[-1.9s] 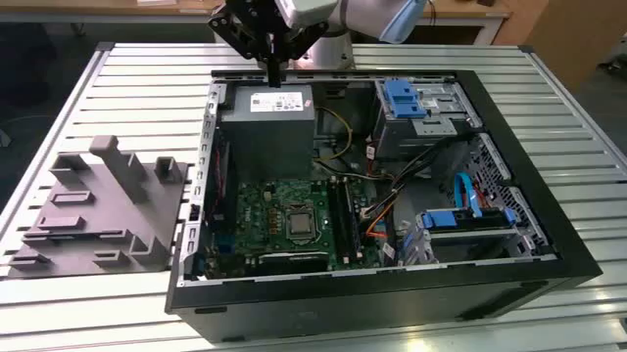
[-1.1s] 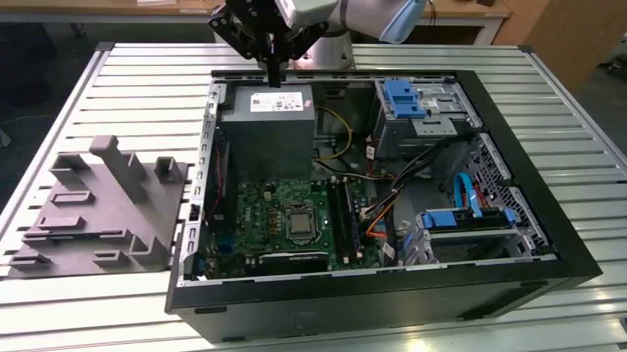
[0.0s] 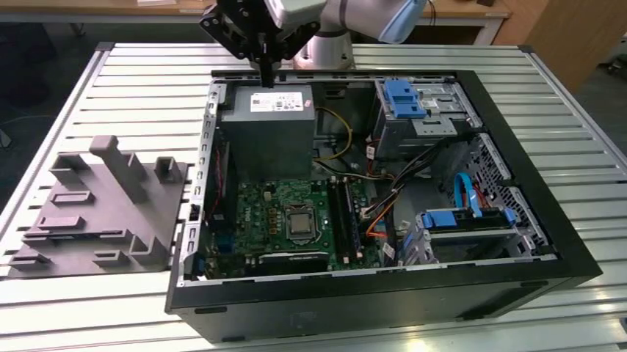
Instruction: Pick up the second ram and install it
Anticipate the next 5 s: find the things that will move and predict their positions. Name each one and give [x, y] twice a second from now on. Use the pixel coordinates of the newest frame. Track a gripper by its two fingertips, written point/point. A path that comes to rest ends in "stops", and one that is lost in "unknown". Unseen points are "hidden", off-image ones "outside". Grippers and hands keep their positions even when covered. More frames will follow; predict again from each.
gripper: [269, 91]/[269, 91] [261, 91]/[261, 91] [253, 91]/[253, 91] [245, 91]/[245, 91] [235, 92]/[235, 92] [226, 92]/[226, 92] [217, 92]/[217, 92] [208, 93]/[208, 93] [198, 93]/[198, 93] [189, 94]/[189, 94] [179, 94]/[178, 94]

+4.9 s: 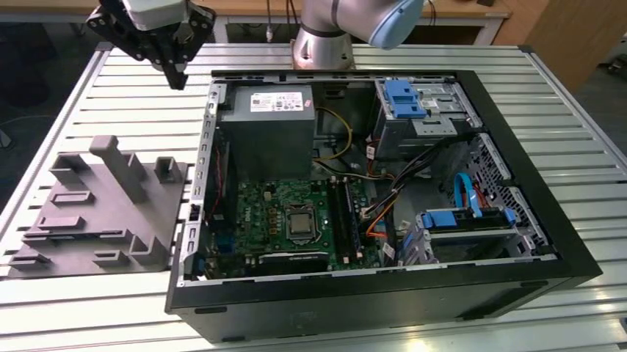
gripper: [181, 94]/[181, 94] [169, 95]/[169, 95] [158, 96]/[158, 96] [146, 97]/[146, 97] [134, 97]/[134, 97] [121, 99]/[120, 99] [107, 100]/[106, 100] [97, 102]/[97, 102] [90, 105]/[89, 105] [82, 110]/[81, 110] [75, 117]/[74, 117]

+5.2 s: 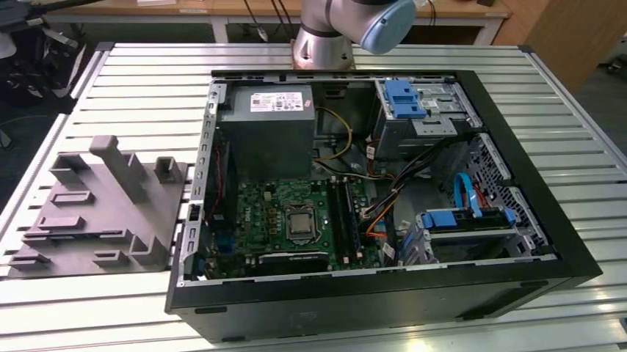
gripper: [72, 121]/[71, 121] [65, 128]/[65, 128] [62, 132]/[62, 132] [62, 132]/[62, 132] [58, 135]/[58, 135] [52, 143]/[52, 143] [49, 152]/[49, 152] [47, 161]/[47, 161] [44, 168]/[44, 168] [41, 174]/[41, 174] [38, 180]/[37, 180]

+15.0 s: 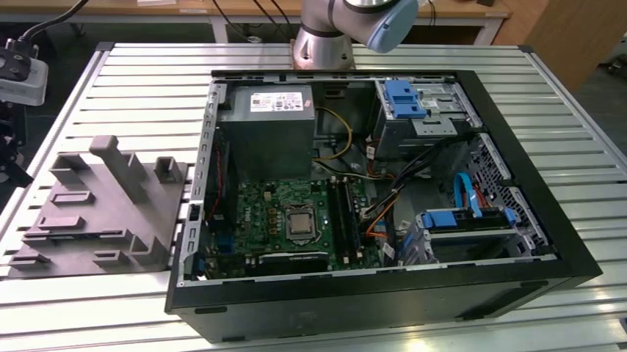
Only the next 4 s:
gripper: [29, 194]/[29, 194] [29, 195]/[29, 195] [29, 196]/[28, 196] [29, 196]/[29, 196] [31, 197]/[30, 197] [34, 200]/[33, 200] [36, 202]/[36, 202] [38, 205]/[38, 205] [39, 208]/[39, 208]

